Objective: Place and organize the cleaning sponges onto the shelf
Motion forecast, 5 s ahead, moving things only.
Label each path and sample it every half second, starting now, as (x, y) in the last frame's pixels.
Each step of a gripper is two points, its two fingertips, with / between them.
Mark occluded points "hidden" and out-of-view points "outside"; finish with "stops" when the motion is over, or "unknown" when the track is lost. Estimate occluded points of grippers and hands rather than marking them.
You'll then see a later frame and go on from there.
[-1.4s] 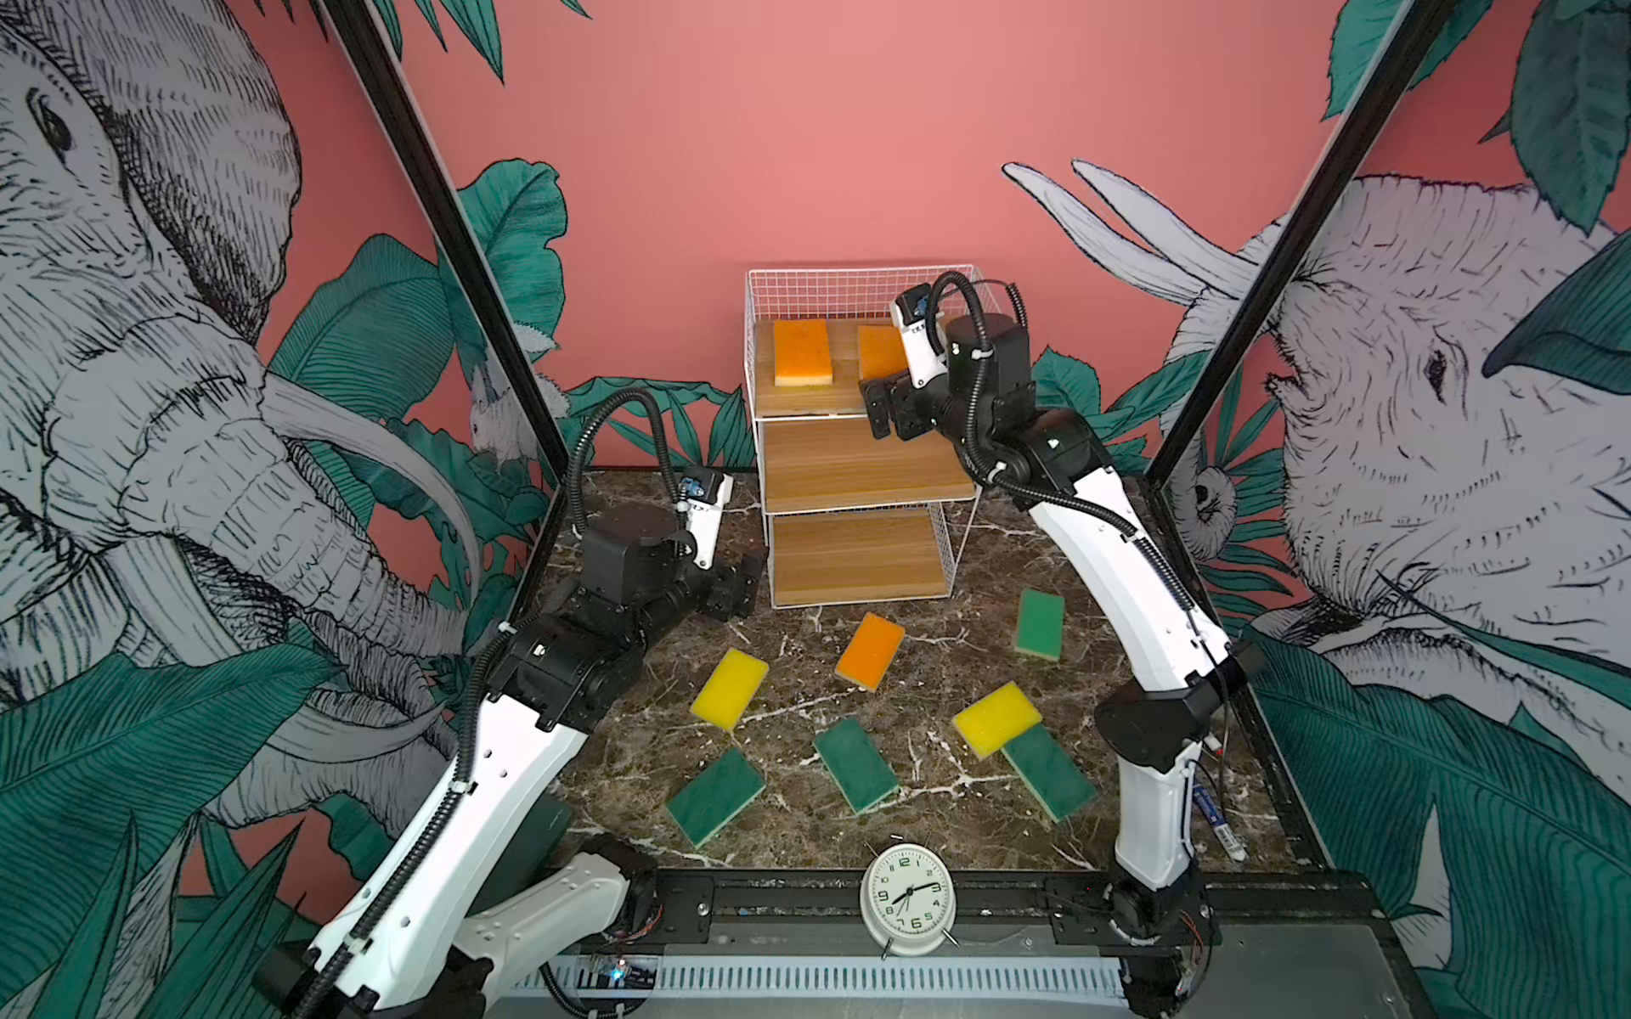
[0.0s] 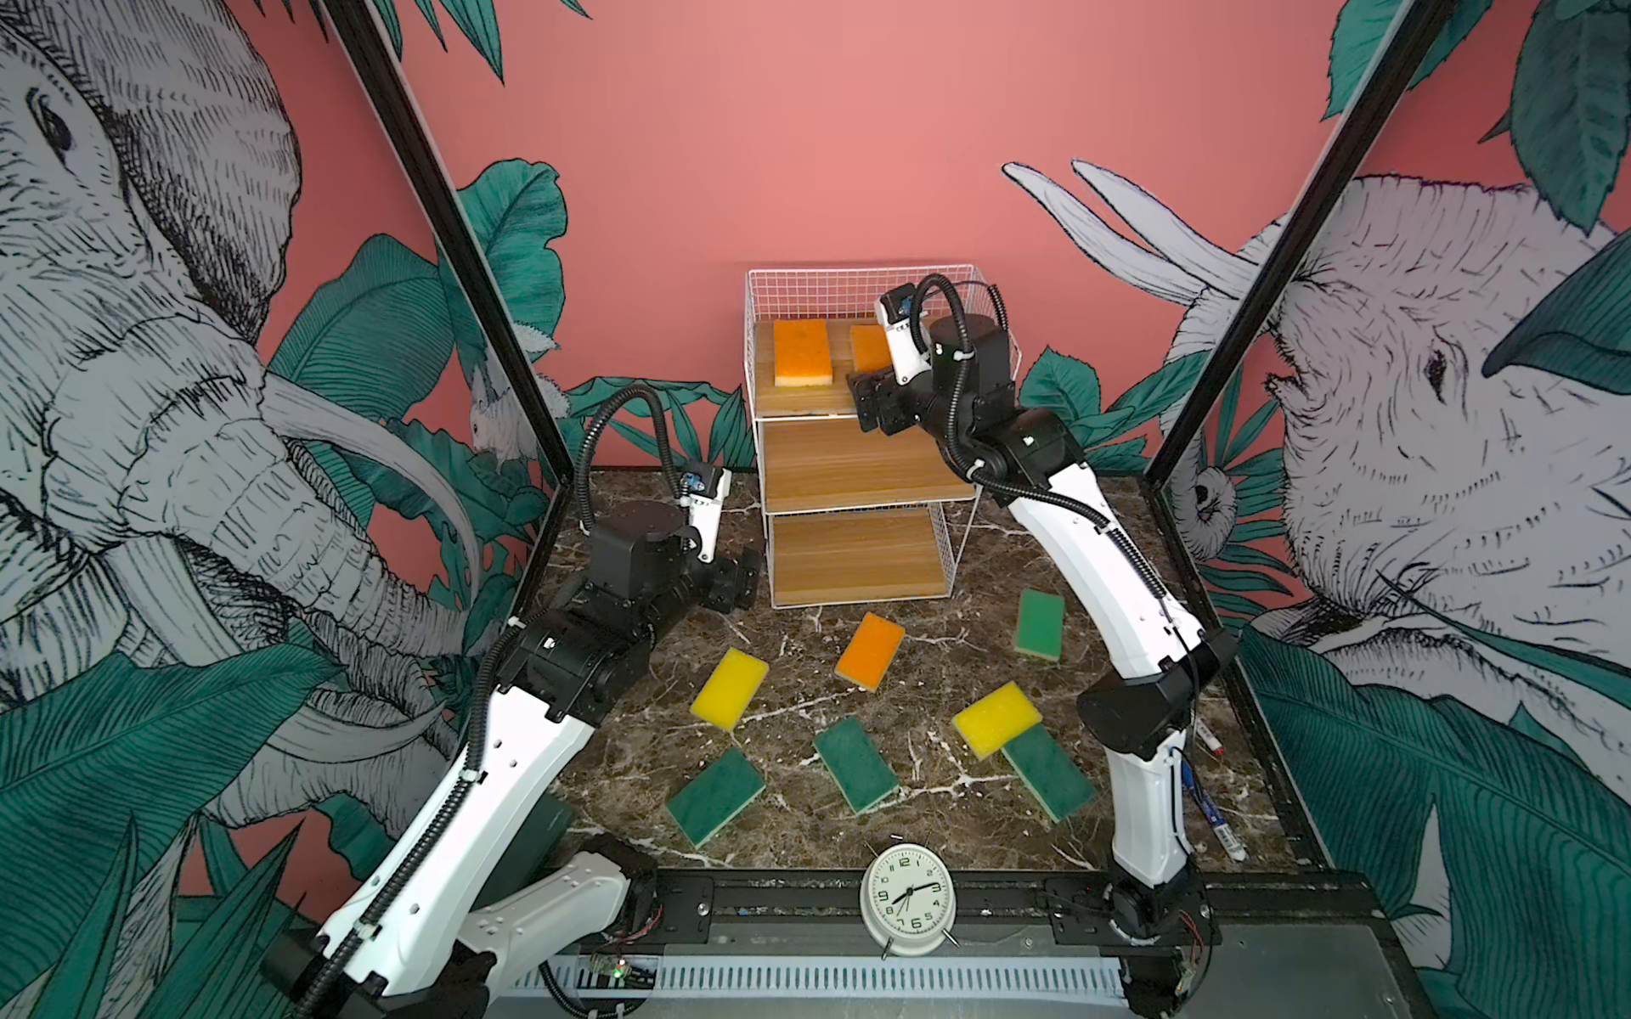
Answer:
right gripper: (851, 380)/(882, 374) (862, 391)/(894, 384) (887, 400)/(922, 395) (920, 408)/(943, 403) (905, 398)/(926, 393) (890, 388)/(908, 383) (887, 386)/(905, 381) (881, 386)/(901, 381) (875, 387)/(903, 382) (865, 390)/(900, 384) (853, 393)/(886, 385)

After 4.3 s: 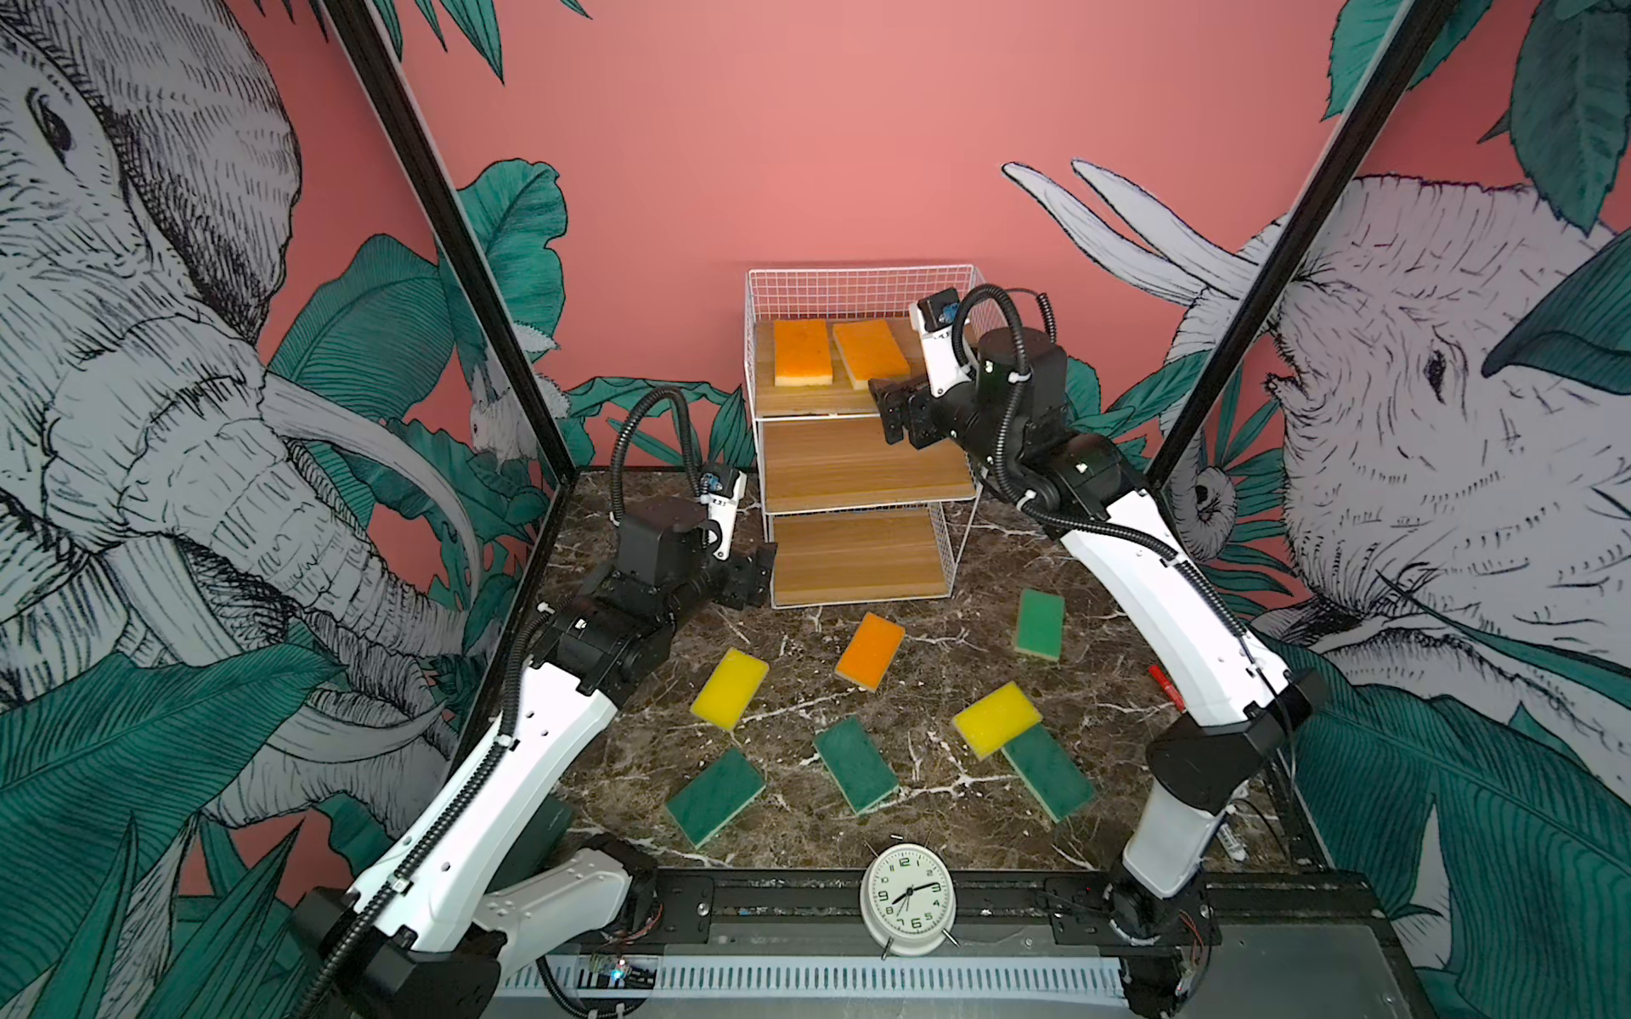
right gripper: (872, 387)/(907, 382) (856, 395)/(889, 387) (849, 389)/(882, 382) stops

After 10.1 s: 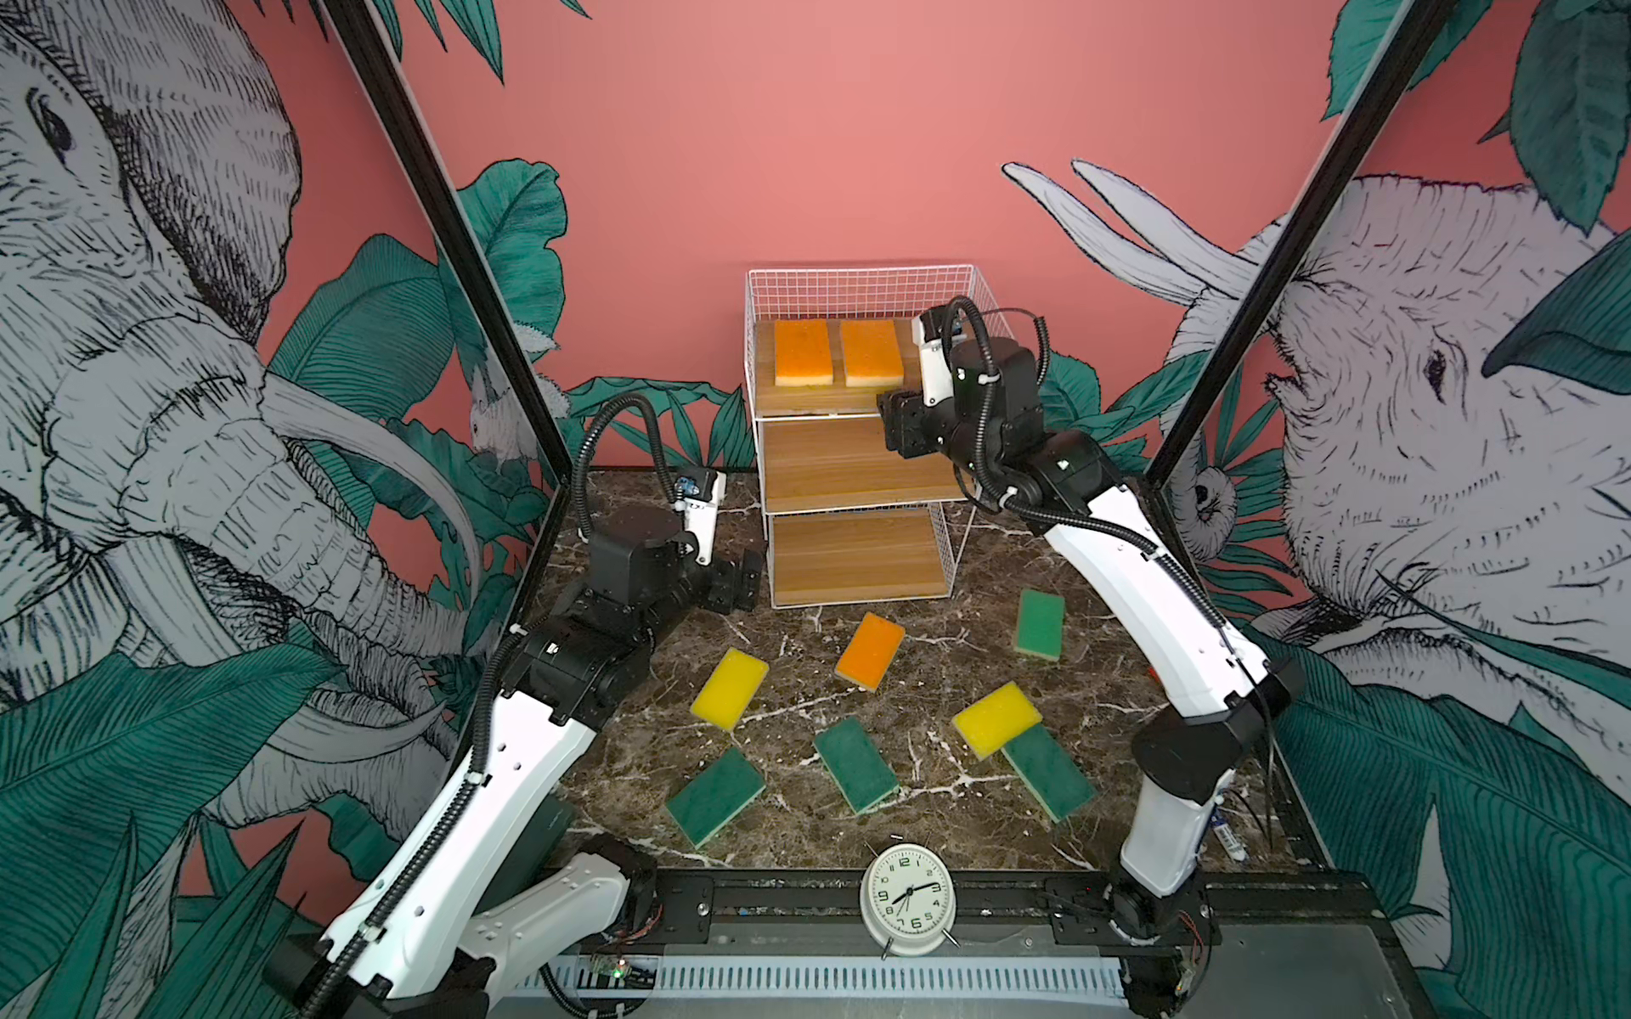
left gripper: (737, 560)/(759, 553) (739, 601)/(764, 595) (743, 643)/(771, 638) (769, 667)/(792, 662) (783, 659)/(804, 660) (822, 658)/(841, 660) (860, 660)/(879, 660) (848, 666)/(867, 666) (833, 670)/(853, 670) (817, 670)/(837, 670) (813, 670)/(833, 670)
right gripper: (879, 397)/(902, 392) (899, 495)/(925, 490) (922, 594)/(953, 589) (953, 643)/(980, 640) (956, 654)/(979, 651) (953, 662)/(976, 658) (948, 670)/(971, 665) (910, 667)/(937, 660) (879, 664)/(910, 657) (871, 660)/(903, 652) (872, 654)/(902, 646)

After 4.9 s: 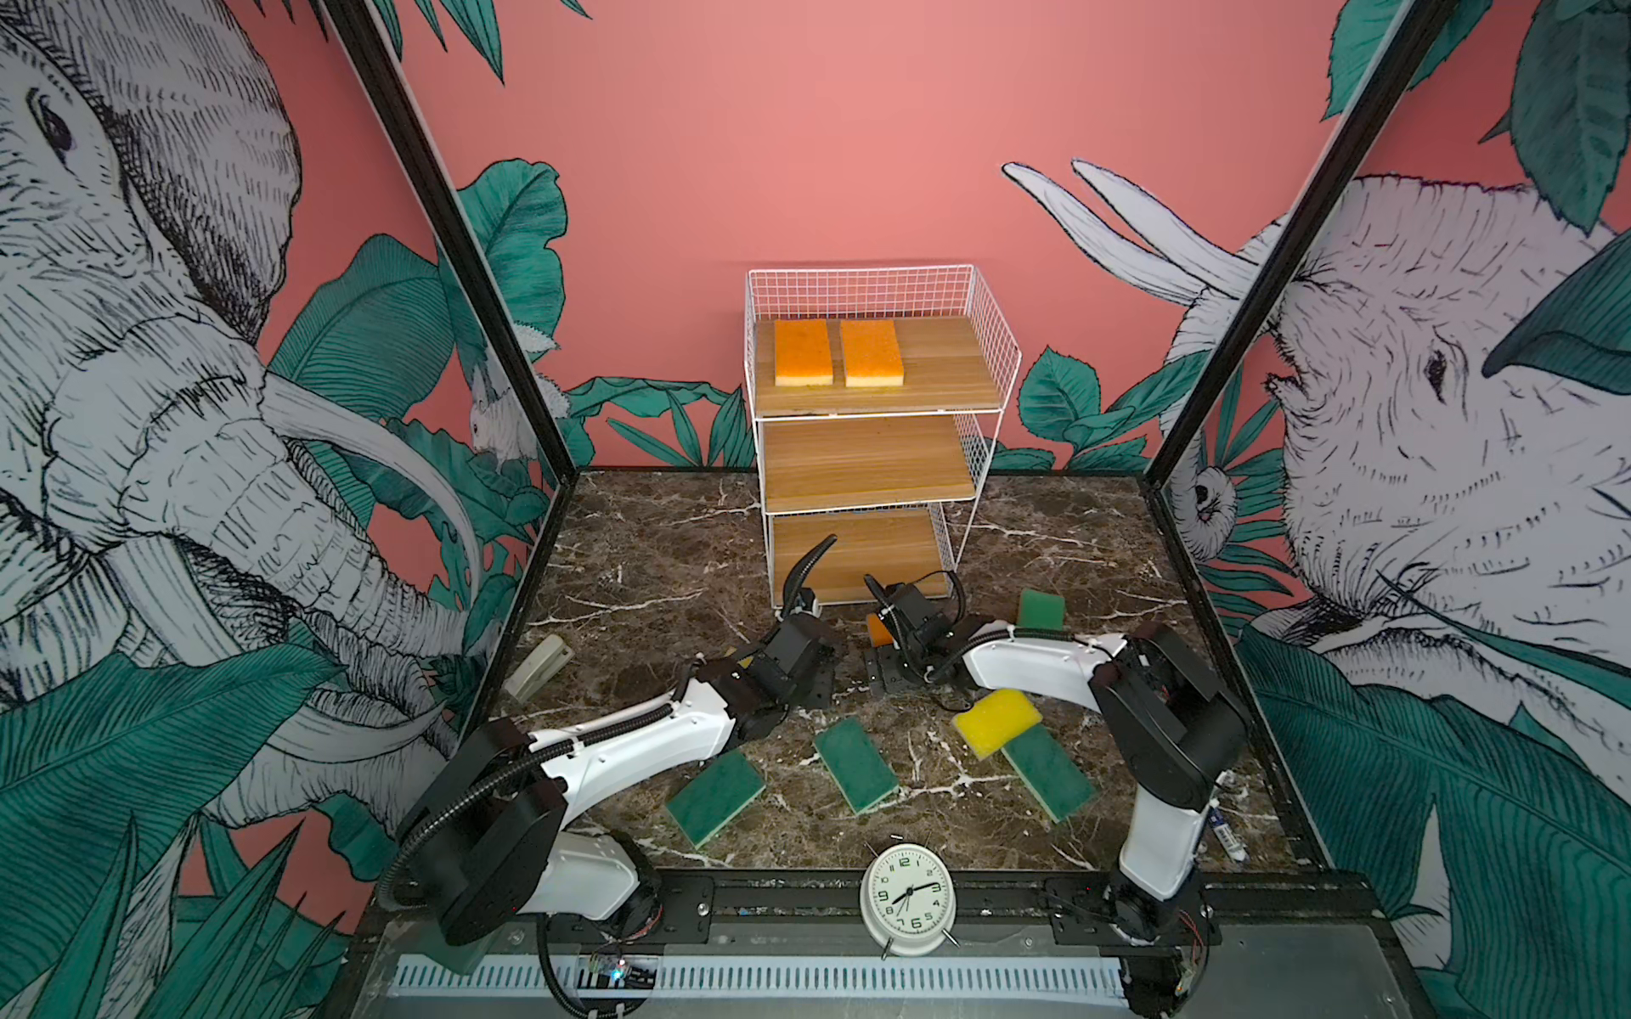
orange sponge: (889, 637) (894, 639) (925, 629) (945, 551) (944, 441) (946, 355) (939, 335) (946, 325) (941, 334) (933, 346) (933, 346)
left gripper: (813, 670)/(833, 670) (813, 670)/(833, 670) (790, 662)/(810, 662) (769, 626)/(792, 625) (768, 584)/(788, 581) (768, 563)/(788, 558) (759, 551)/(779, 546) stops
right gripper: (869, 652)/(900, 645) (882, 657)/(910, 650) (917, 650)/(945, 642) (929, 593)/(963, 585) (924, 493)/(959, 486) (926, 412)/(961, 405) (921, 386)/(954, 379) (922, 372)/(956, 368) (918, 367)/(951, 364) stops

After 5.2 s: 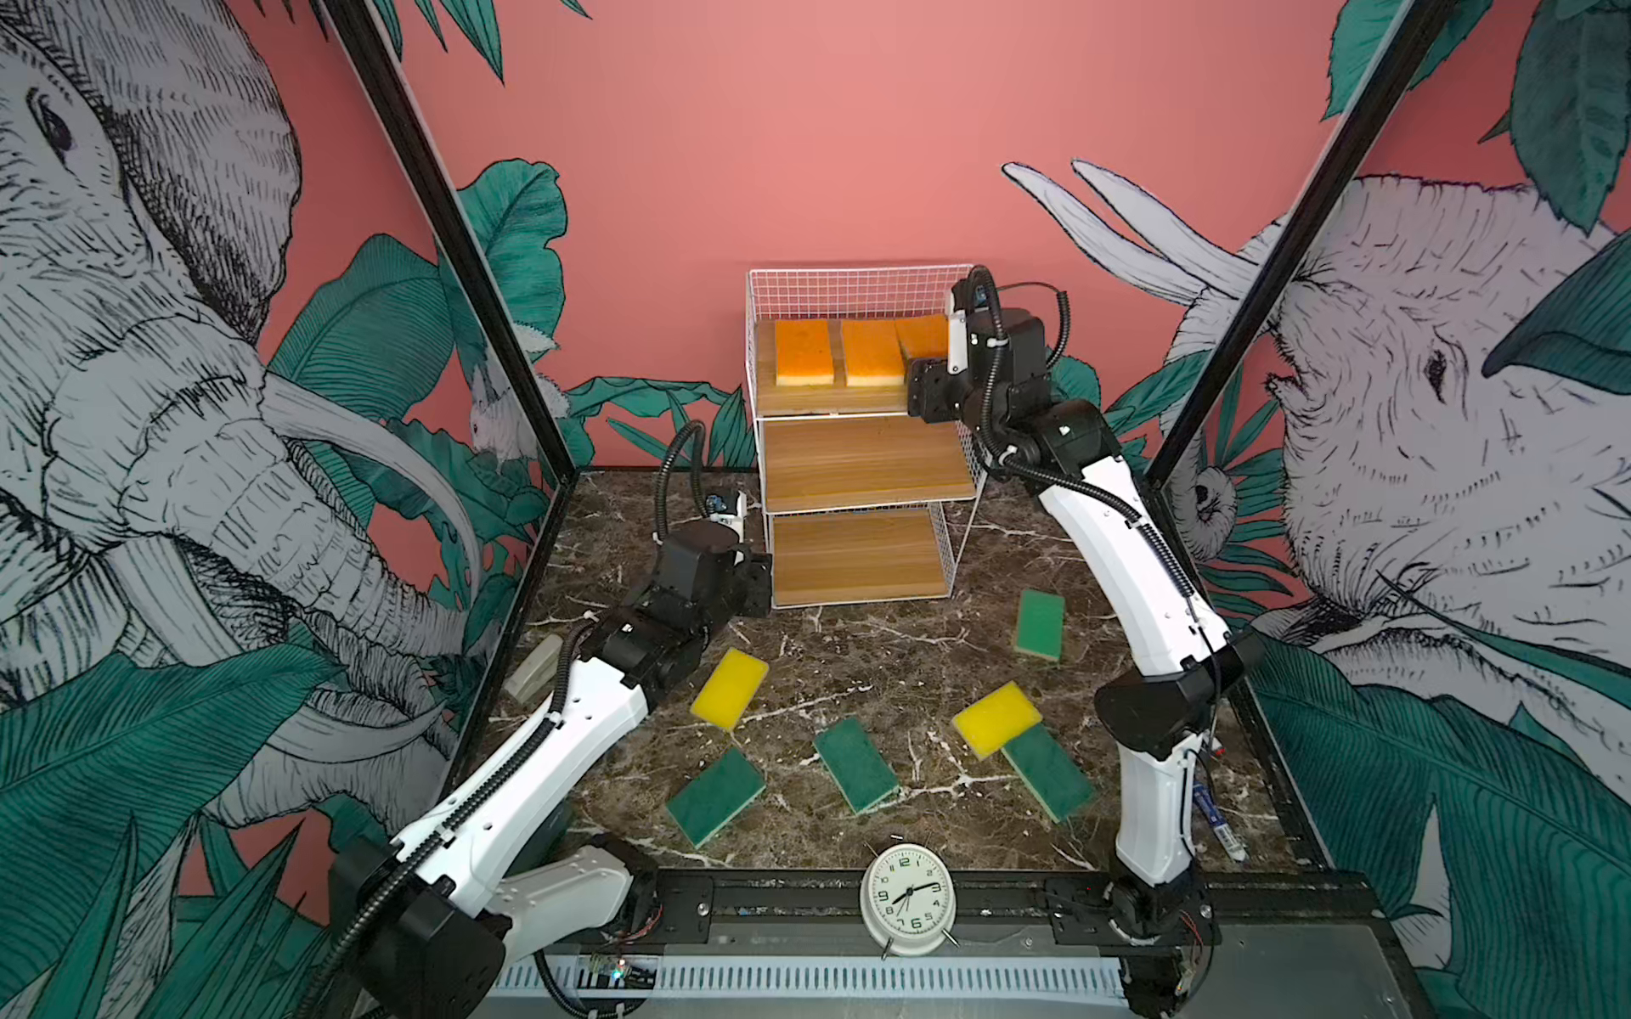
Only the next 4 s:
left gripper: (752, 560)/(772, 558) (752, 560)/(772, 558) (752, 560)/(772, 558) (752, 562)/(772, 560) (750, 565)/(770, 562) (747, 566)/(767, 563) (740, 570)/(762, 568) (730, 575)/(752, 573) (725, 635)/(748, 632)
right gripper: (907, 364)/(940, 362) (914, 364)/(945, 362) (921, 364)/(949, 362) (925, 364)/(951, 362) (915, 362)/(942, 362) (912, 366)/(943, 366) (950, 367)/(983, 367) (967, 429)/(1003, 429) (988, 542)/(1020, 542)

